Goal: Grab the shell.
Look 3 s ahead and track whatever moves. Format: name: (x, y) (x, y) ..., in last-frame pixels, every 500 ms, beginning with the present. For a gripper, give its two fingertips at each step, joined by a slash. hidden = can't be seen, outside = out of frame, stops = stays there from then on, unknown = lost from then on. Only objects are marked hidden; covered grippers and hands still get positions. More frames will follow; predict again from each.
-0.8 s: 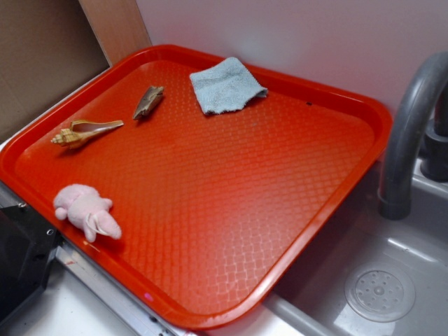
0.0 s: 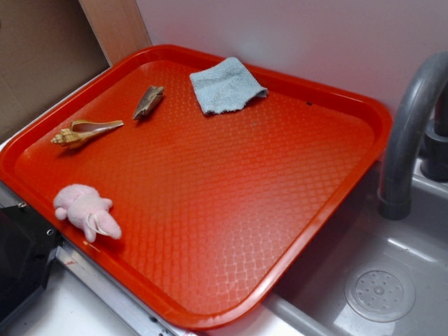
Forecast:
tan spiral seashell: (83, 133) (83, 133) (83, 133) (82, 133) (82, 133) (81, 130) (74, 66)
robot's right gripper: outside (15, 36)/(37, 53) (56, 79)/(80, 101) (69, 114)/(91, 139) (68, 122)/(87, 145) (71, 126)/(86, 143) (61, 68)/(82, 77)

